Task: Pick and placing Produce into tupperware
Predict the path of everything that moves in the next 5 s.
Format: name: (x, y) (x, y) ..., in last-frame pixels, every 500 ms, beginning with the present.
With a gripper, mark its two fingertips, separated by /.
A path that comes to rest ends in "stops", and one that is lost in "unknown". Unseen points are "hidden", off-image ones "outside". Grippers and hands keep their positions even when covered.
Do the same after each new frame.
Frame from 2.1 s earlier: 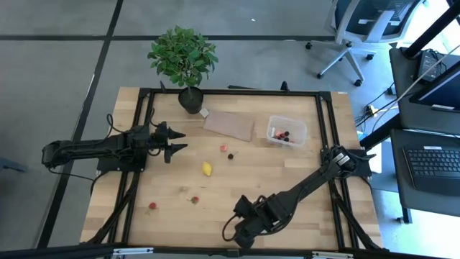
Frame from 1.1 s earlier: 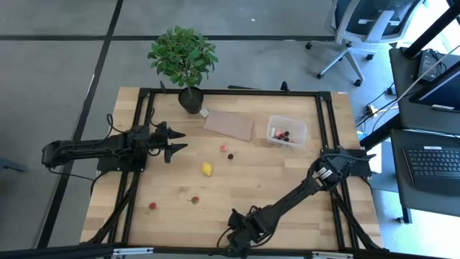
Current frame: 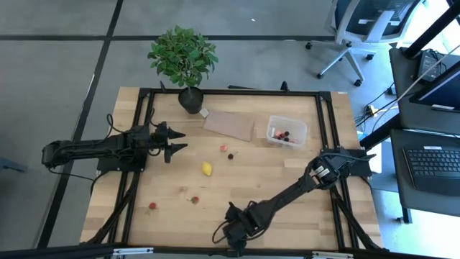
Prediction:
robot's right gripper: (242, 238)/(247, 228) (244, 241)/(249, 231) (245, 242)/(250, 232) (245, 242)/(251, 232) (244, 242)/(250, 233) (241, 245)/(250, 230) (238, 244)/(246, 228) (234, 242)/(242, 228) (237, 239)/(242, 230) (240, 222)/(246, 213) (263, 161)/(271, 154)

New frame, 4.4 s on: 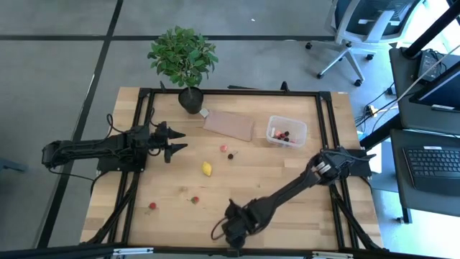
robot's right gripper: (238, 232)/(244, 223) (261, 169)/(269, 162) (283, 139)/(292, 134) (281, 136)/(290, 133) (277, 132)/(287, 126) (244, 125)/(249, 114) (233, 152)/(234, 142) (229, 161)/(229, 153) (230, 164)/(229, 155) (231, 161)/(231, 156) (258, 130)/(261, 127)

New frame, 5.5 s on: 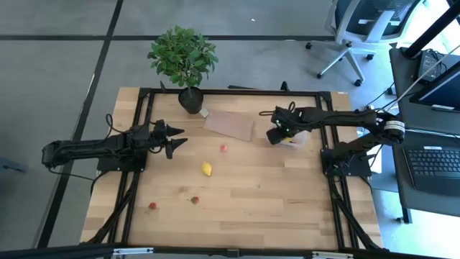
robot's left gripper: (184, 131)/(187, 139) (184, 131)/(187, 139) (184, 131)/(187, 138) (188, 129)/(190, 137) (211, 132)/(212, 141) (228, 142)/(229, 152) (224, 143)/(226, 152) (223, 142)/(225, 151) (224, 146)/(225, 153) (227, 140)/(227, 142) (233, 123)/(234, 126)
robot's right gripper: (278, 135)/(282, 133) (277, 137)/(284, 133) (266, 125)/(275, 120) (241, 127)/(245, 118) (244, 133)/(249, 126) (248, 138)/(253, 129) (250, 139)/(254, 130) (250, 139)/(254, 130) (249, 139)/(254, 130) (246, 138)/(253, 133) (238, 126)/(243, 123)

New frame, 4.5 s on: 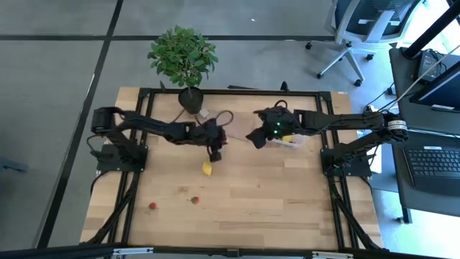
robot's left gripper: (227, 140)/(227, 142) (233, 123)/(234, 126) (236, 120)/(236, 124) (236, 119)/(237, 123) (236, 119)/(237, 124) (233, 120)/(235, 128) (229, 126)/(230, 134) (228, 126)/(230, 135) (228, 125)/(231, 139) (220, 146)/(219, 159) (210, 158)/(203, 170)
robot's right gripper: (246, 138)/(253, 133) (238, 126)/(243, 123) (235, 121)/(240, 119) (229, 123)/(234, 121) (230, 122)/(232, 121) (243, 123)/(245, 122) (269, 131)/(271, 130) (275, 132)/(279, 131) (272, 134)/(281, 131) (271, 134)/(279, 129) (268, 133)/(277, 128)

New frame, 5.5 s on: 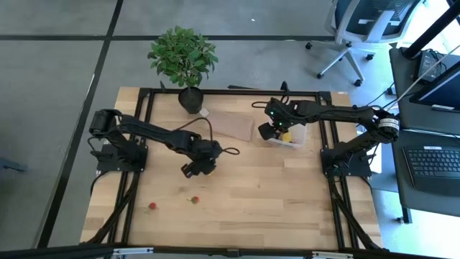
yellow lemon: (207, 168) hidden hidden hidden hidden hidden (234, 121) (237, 117) (239, 114) stops
robot's left gripper: (214, 161)/(204, 170) (212, 165)/(201, 173) (211, 166)/(201, 173) (211, 165)/(203, 170) (217, 152)/(212, 160) (231, 120)/(232, 130) (235, 115)/(236, 125) (238, 112)/(239, 122) (238, 109)/(241, 119) stops
robot's right gripper: (265, 131)/(274, 127) (265, 131)/(273, 127) (265, 131)/(273, 127) (265, 131)/(273, 127) (252, 138)/(258, 135) (238, 126)/(241, 122) (237, 121)/(241, 116) (234, 118)/(238, 113) stops

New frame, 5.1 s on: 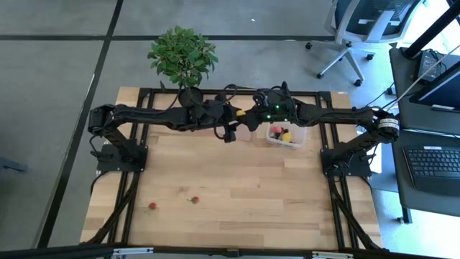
yellow lemon: (240, 114) (240, 114) hidden hidden (283, 135) stops
robot's left gripper: (241, 111)/(244, 121) (242, 112)/(244, 123) (240, 113)/(243, 125) (233, 117)/(235, 129) (227, 129)/(228, 141) (209, 161)/(209, 171) (200, 186)/(200, 197) (200, 188)/(201, 197) (195, 193)/(195, 202) (195, 194)/(195, 202) (198, 195)/(198, 199)
robot's right gripper: (234, 117)/(238, 113) (234, 118)/(238, 114) (237, 119)/(241, 115) (271, 131)/(278, 128) (277, 131)/(287, 126) (277, 132)/(286, 126) (275, 130)/(284, 124) stops

